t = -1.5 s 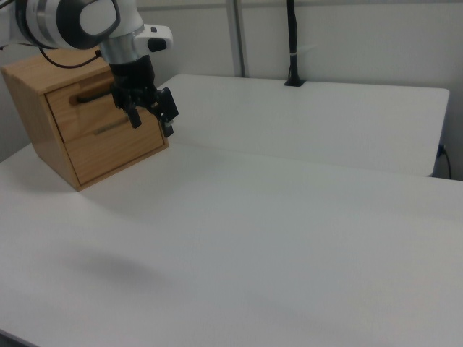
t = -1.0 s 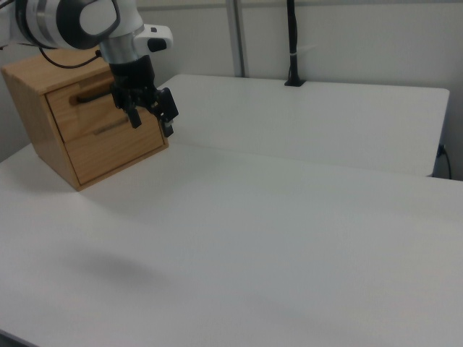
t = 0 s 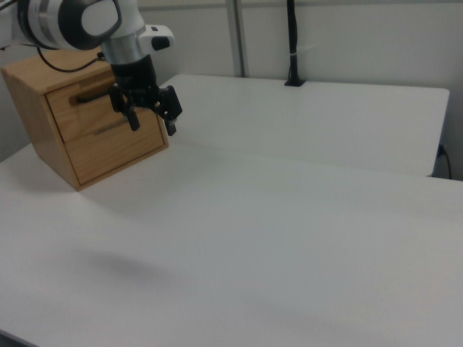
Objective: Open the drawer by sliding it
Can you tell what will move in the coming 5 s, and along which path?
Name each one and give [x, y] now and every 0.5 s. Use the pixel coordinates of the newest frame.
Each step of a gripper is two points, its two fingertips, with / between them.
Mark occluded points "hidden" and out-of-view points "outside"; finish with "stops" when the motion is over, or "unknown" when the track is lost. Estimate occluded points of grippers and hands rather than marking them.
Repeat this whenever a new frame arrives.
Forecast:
wooden drawer with black handle: [101, 100] [101, 100] [101, 100] [101, 100] [101, 100] [101, 100] [101, 100] [101, 100] [106, 103] [111, 105] [116, 107]
gripper: [172, 133]/[138, 129] [154, 125]/[125, 119] [128, 116]/[106, 102] [119, 111]/[104, 97] [120, 107]/[107, 95] [114, 98]/[103, 86] [109, 95]/[105, 91] [108, 98]/[105, 94] [113, 97]/[110, 94] [121, 101]/[118, 98] [135, 108]/[131, 105]

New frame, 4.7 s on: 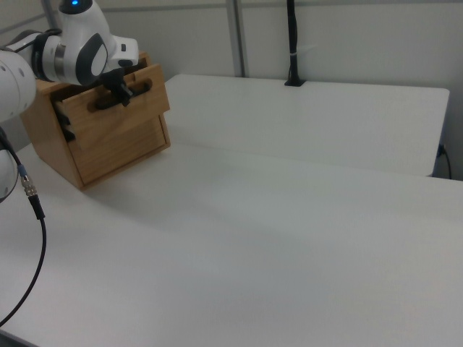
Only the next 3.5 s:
wooden drawer with black handle: [113, 106] [118, 109] [123, 112] [127, 114] stops
gripper: [127, 104]/[123, 101] [139, 109]/[135, 107] [151, 113]/[147, 111] [163, 116]/[158, 114] [175, 124]/[150, 117] [175, 115]/[147, 104] [192, 109]/[165, 97] [189, 113]/[162, 104]

